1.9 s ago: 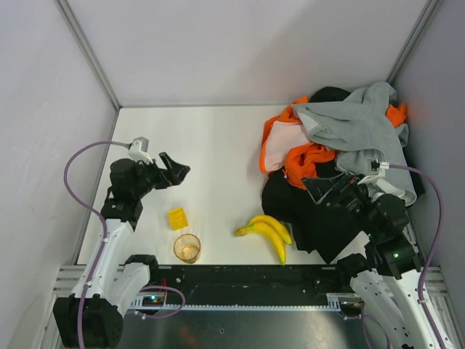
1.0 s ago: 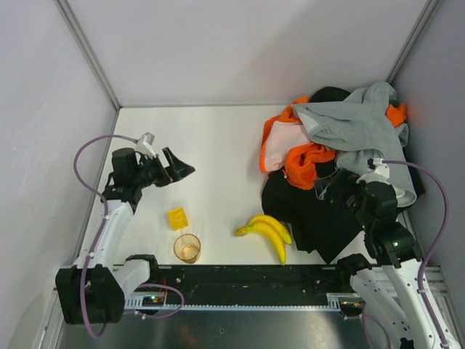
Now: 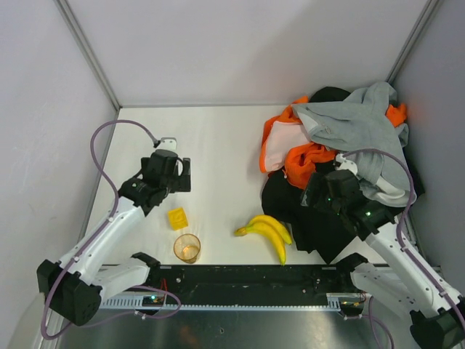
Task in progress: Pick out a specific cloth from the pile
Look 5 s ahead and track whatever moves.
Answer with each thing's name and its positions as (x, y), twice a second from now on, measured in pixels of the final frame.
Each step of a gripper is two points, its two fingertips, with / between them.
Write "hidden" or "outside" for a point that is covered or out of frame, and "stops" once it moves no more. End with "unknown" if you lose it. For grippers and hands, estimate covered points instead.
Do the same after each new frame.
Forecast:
black cloth: (320, 207) (320, 207) (320, 207) (323, 206) (330, 203) (340, 198) (345, 191) (337, 192) (335, 193) (335, 203) (334, 208)
grey sweatshirt: (365, 137) (365, 137) (365, 137) (366, 137) (367, 137) (372, 139) stops
robot's left gripper: (158, 180)/(185, 180) (154, 179)/(181, 180) (154, 179)/(182, 180) (155, 179)/(182, 179) (155, 179)/(182, 179) (155, 179)/(182, 180) (156, 180)/(183, 181) (157, 180)/(184, 181) (157, 180)/(184, 181) (164, 181)/(191, 181) (168, 181)/(194, 181)
robot's right gripper: (302, 195)/(327, 200) (283, 192)/(309, 191) (284, 191)/(303, 189) (298, 188)/(300, 188) (308, 180)/(310, 180) (331, 158)/(333, 159) (343, 133)/(345, 133) (330, 152)/(332, 153) (326, 143)/(344, 150) (308, 161)/(334, 165) (288, 195)/(315, 191)

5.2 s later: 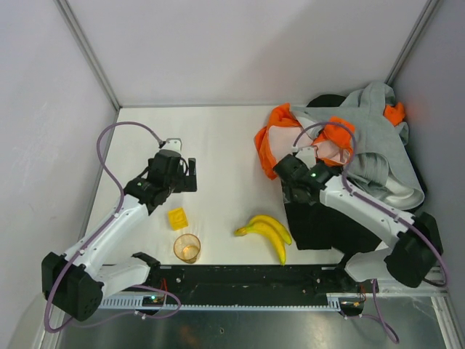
black cloth: (333, 209) (332, 210) (329, 212) (328, 213) (331, 205) (336, 193) (340, 184) (334, 192) (336, 192) stops
robot's right gripper: (295, 196)/(322, 193) (327, 198)/(351, 210) (322, 209)/(341, 225) (324, 218)/(324, 218) (324, 196)/(324, 196) (335, 148)/(335, 148) (356, 106)/(356, 106) (336, 151)/(336, 151) (327, 133)/(351, 143) (298, 183)/(324, 189) (297, 204)/(322, 206)

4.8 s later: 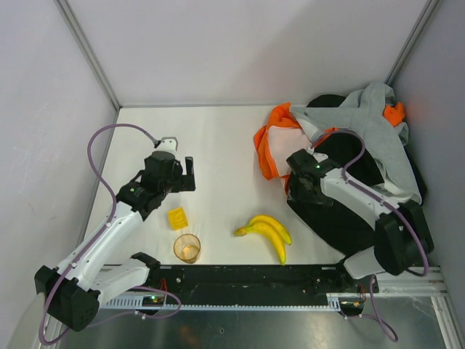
red-orange drawstring shorts: (314, 188) (314, 188) (315, 186) (319, 185) (327, 190) stops
black cloth: (337, 193) (339, 195) (340, 187) (344, 168) (353, 135) (354, 141) (351, 147) (349, 154) stops
robot's left gripper: (167, 178)/(193, 178) (167, 178)/(193, 178) (167, 178)/(193, 178) (167, 179)/(194, 178) (168, 179)/(194, 179) (168, 179)/(194, 179) (169, 180)/(195, 180) (186, 176)/(210, 177) (216, 184)/(237, 183) (264, 201)/(286, 203) (292, 211)/(315, 211)
robot's right gripper: (297, 200)/(322, 203) (306, 208)/(313, 208) (314, 199)/(315, 199) (335, 147)/(335, 147) (366, 95)/(366, 95) (357, 117)/(357, 118) (343, 154)/(343, 154) (336, 148)/(353, 157) (333, 158)/(355, 169) (325, 184)/(346, 194) (326, 188)/(338, 193)

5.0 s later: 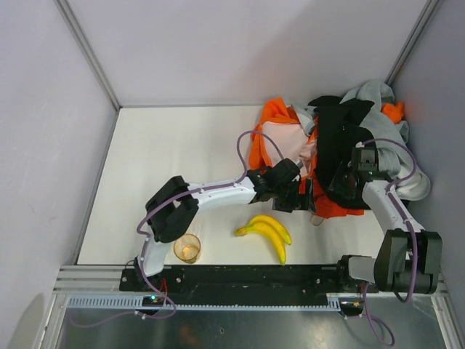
red-orange drawstring shorts: (327, 193) (327, 193) (327, 193) (330, 192) (331, 191) (330, 192) (327, 193) (324, 193) (313, 162) (270, 125) (233, 126)
robot's left gripper: (293, 211)/(316, 211) (299, 213)/(321, 210) (303, 215)/(324, 208) (315, 209)/(334, 202) (324, 203)/(324, 203) (326, 203)/(327, 203) (328, 195)/(329, 196) (331, 166)/(332, 166) (311, 119)/(312, 120) (266, 84)/(267, 84) (226, 78)/(227, 78)
robot's right gripper: (329, 189)/(335, 191) (345, 182)/(345, 182) (354, 179)/(354, 179) (353, 180)/(353, 180) (353, 180)/(353, 180) (353, 180)/(353, 180) (353, 180)/(353, 180) (352, 184)/(352, 184) (349, 191)/(349, 191) stops

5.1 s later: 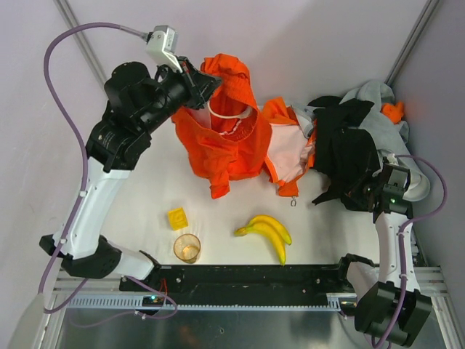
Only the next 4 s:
red-orange drawstring shorts: (222, 127) (184, 127) (144, 134) (150, 151) (156, 167) (157, 167) (159, 167) (159, 167) (156, 164)
black cloth: (347, 156) (342, 164) stops
robot's left gripper: (218, 78)/(219, 78) (169, 79)/(170, 78) (140, 92)/(141, 92) (156, 138)/(156, 137) (157, 174)/(158, 173) (158, 181)/(161, 176) (152, 176)/(165, 159) (160, 177)/(173, 161) (175, 191)/(194, 182)
robot's right gripper: (346, 190)/(347, 191) (336, 183)/(354, 195) (334, 183)/(354, 195) (331, 183)/(351, 195) (325, 187)/(346, 198) (324, 187)/(345, 198) (323, 187)/(344, 198) (315, 188)/(336, 198) (300, 193)/(321, 201)

